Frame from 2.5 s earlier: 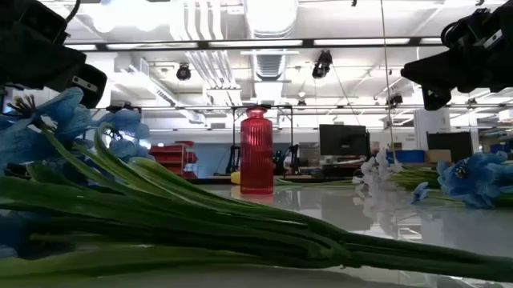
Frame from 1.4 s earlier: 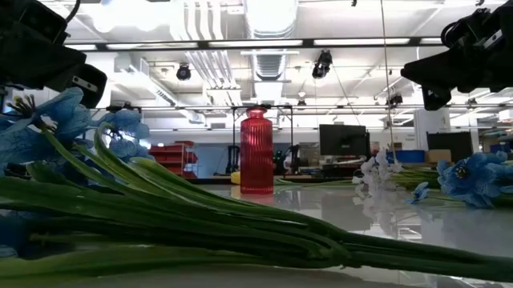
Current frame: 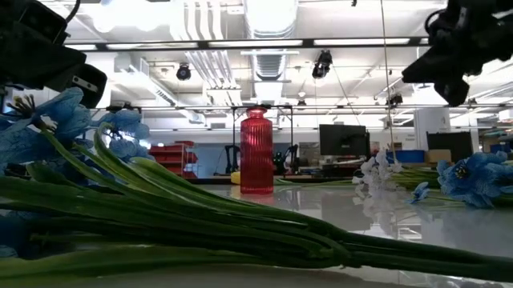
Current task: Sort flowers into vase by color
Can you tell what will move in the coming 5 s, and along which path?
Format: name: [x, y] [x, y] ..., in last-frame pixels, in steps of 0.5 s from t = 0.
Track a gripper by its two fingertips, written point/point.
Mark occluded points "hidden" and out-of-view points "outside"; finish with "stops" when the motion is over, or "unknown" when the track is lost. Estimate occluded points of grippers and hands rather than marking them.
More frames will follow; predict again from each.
white flower bunch: [402, 174] [402, 174] [402, 174] [405, 174] [377, 132] [349, 90] [297, 20] [269, 8] [263, 20] [259, 35] [257, 49]
robot's left gripper: [81, 58]/[80, 57] [81, 58]/[80, 57] [81, 58]/[80, 58] [81, 58]/[80, 58] [81, 58]/[80, 58] [84, 59]/[83, 59] [105, 61]/[105, 61] outside [143, 12]/[143, 12] [155, 24]/[155, 24] [163, 7]/[163, 7]
robot's right gripper: [402, 88]/[402, 91] [406, 123]/[409, 125] [418, 169]/[431, 169] [417, 187]/[424, 186] [344, 106]/[344, 106] [341, 90]/[341, 90] outside outside outside [255, 27]/[257, 33] [264, 9]/[268, 22]

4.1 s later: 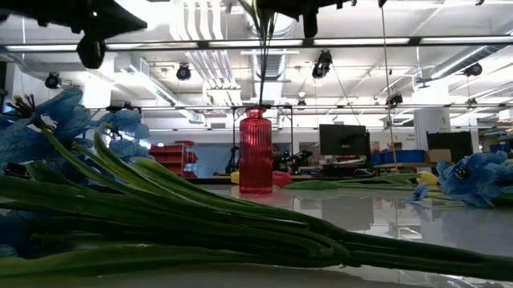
white flower bunch: [262, 22] [259, 38] [257, 50] [258, 55] stops
robot's left gripper: [149, 29]/[149, 29] [160, 16]/[160, 16] [161, 7]/[161, 7] [174, 5]/[174, 5] [166, 54]/[166, 54] [132, 128]/[132, 128] [131, 144]/[131, 144] [134, 168]/[134, 168] [131, 175]/[137, 174] [120, 186]/[137, 183] [138, 186]/[144, 185]
robot's right gripper: [262, 6]/[262, 6] [256, 29]/[259, 37] [266, 3]/[269, 16] [261, 32]/[267, 48] [276, 34]/[284, 57] [306, 7]/[313, 31] outside/[343, 3] outside/[345, 14] outside/[346, 17] [342, 14]/[349, 34] [339, 15]/[347, 34]

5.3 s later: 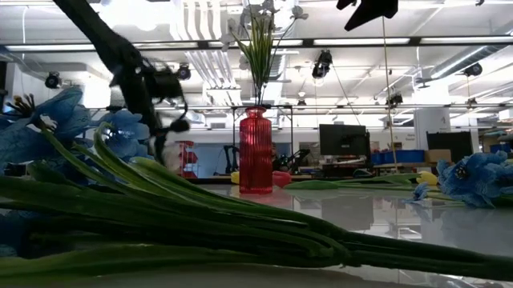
red ribbed glass vase: [256, 152] [256, 152] [256, 152] [256, 152] [256, 152] [251, 151] [246, 152] stops
white flower bunch: [259, 58] [259, 58] [259, 58] [259, 58] [259, 58] [254, 58] [251, 58] stops
white flower bunch: [166, 163] [200, 42] [184, 10] [211, 10] [242, 18] [247, 37] [248, 51] [240, 55] [232, 58] stops
robot's left gripper: [161, 166]/[161, 166] [202, 55]/[202, 55] outside outside [247, 10]/[247, 10] [252, 35]/[252, 35] [258, 61]/[260, 58] [234, 75]/[238, 70] [204, 80]/[202, 73] [146, 89]/[139, 78] [80, 69]/[72, 46]
robot's right gripper: [340, 12]/[347, 32] outside/[329, 13] outside/[324, 5] outside outside outside outside outside/[326, 4] [328, 3]/[332, 24] [339, 30]/[347, 48] [344, 55]/[352, 71]

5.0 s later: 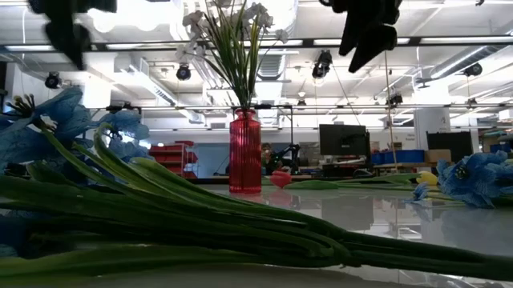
robot's left gripper: [80, 69]/[72, 46] [122, 75]/[117, 51] [164, 42]/[172, 19] [170, 40]/[183, 20] [180, 28]/[193, 7] [139, 97]/[165, 88] [70, 108]/[105, 112] [63, 106]/[100, 111] [65, 108]/[99, 113] [61, 131]/[86, 140] [61, 141]/[80, 148]
robot's right gripper: [344, 55]/[352, 71] [338, 68]/[347, 81] [330, 28]/[333, 51] [418, 45]/[417, 73] [434, 37]/[410, 63] [443, 31]/[410, 55] [441, 31]/[408, 54] [441, 30]/[409, 53] [440, 32]/[408, 54] [431, 27]/[415, 58] [385, 37]/[360, 33]

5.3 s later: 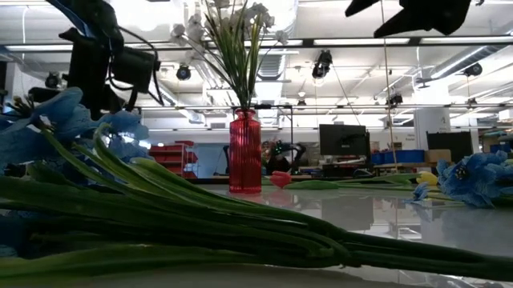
yellow tulip: [391, 179] [391, 179] [391, 179] [391, 179] [391, 179] [392, 179] [375, 152] [331, 80] [297, 26] [280, 25] [273, 24]
robot's left gripper: [65, 148]/[82, 156] [75, 157]/[94, 163] [85, 157]/[104, 160] [90, 147]/[108, 149] [105, 142]/[119, 143] [106, 143]/[121, 142] [109, 133]/[124, 130] [140, 101]/[136, 87] [150, 75]/[144, 56] [145, 89]/[133, 71] [174, 104]/[168, 94]
robot's right gripper: [373, 34]/[348, 18] [370, 27]/[345, 20] [353, 47]/[352, 56] [377, 127]/[406, 128] [380, 168]/[409, 172] [389, 183]/[406, 187] [387, 170]/[388, 170] [329, 70]/[329, 70] [296, 12]/[296, 12] outside outside

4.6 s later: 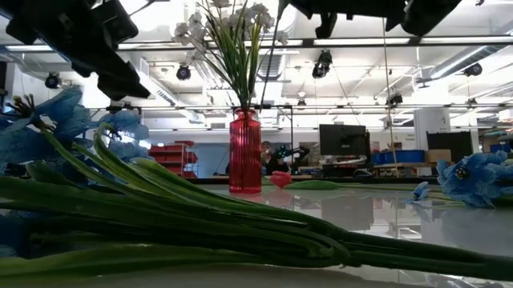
yellow tulip: [277, 26] [272, 24] [266, 36] [259, 51] [256, 61] [260, 62] stops
yellow tulip: [267, 180] [267, 180] [267, 180] [267, 180] [267, 180] [267, 180] [267, 180] [267, 180] [267, 180] [275, 134] [315, 44]
robot's left gripper: [147, 93]/[135, 79] [181, 107]/[176, 98] [208, 122]/[207, 114] [227, 119]/[230, 112] [222, 118]/[224, 112] [215, 118]/[218, 112] [182, 118]/[184, 112] [174, 115]/[180, 104] [176, 111]/[183, 98] [184, 83]/[187, 71] outside
robot's right gripper: outside outside outside [258, 27]/[258, 27] [252, 51]/[255, 57] [280, 43]/[287, 58] [327, 119]/[334, 124] [297, 171]/[300, 172] [280, 186]/[282, 185] [283, 155]/[283, 155] [288, 29]/[288, 29]

